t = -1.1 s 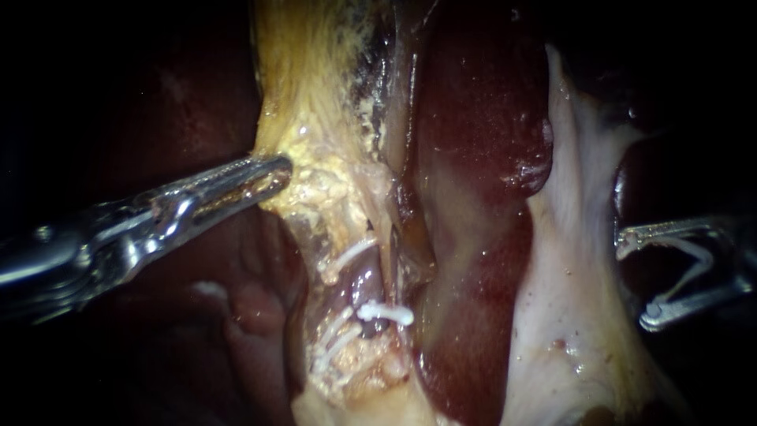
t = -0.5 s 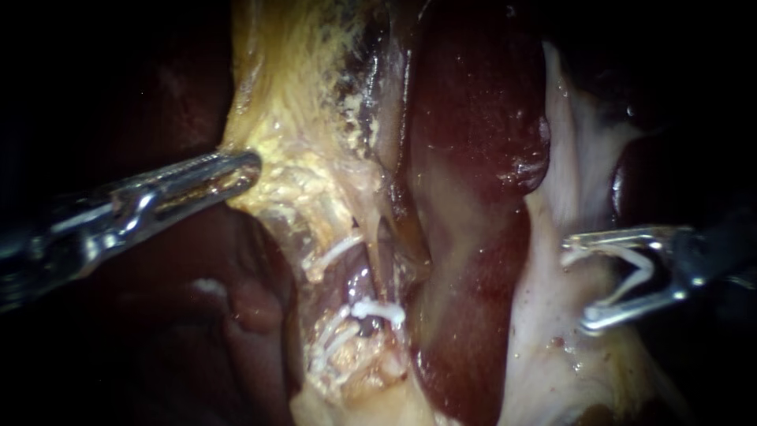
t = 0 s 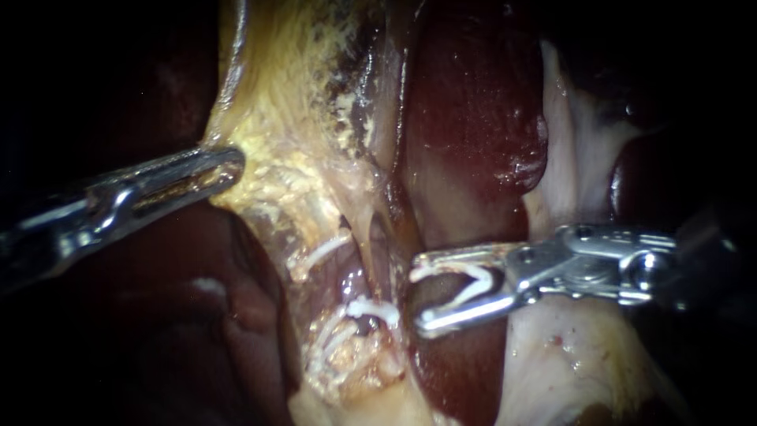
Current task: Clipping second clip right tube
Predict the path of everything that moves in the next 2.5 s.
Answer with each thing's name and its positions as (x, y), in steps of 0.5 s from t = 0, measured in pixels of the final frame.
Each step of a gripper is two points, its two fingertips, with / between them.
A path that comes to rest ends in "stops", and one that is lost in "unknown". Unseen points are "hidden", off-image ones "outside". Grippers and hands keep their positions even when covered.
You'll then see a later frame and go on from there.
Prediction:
white surgical clip: (455, 288) (405, 271) (400, 277) (380, 284) (368, 289) (365, 294)
right gripper: (414, 263)/(420, 328) (371, 250)/(371, 299) (368, 260)/(360, 308) (354, 265)/(345, 309) (342, 276)/(333, 309) (335, 288)/(330, 303)

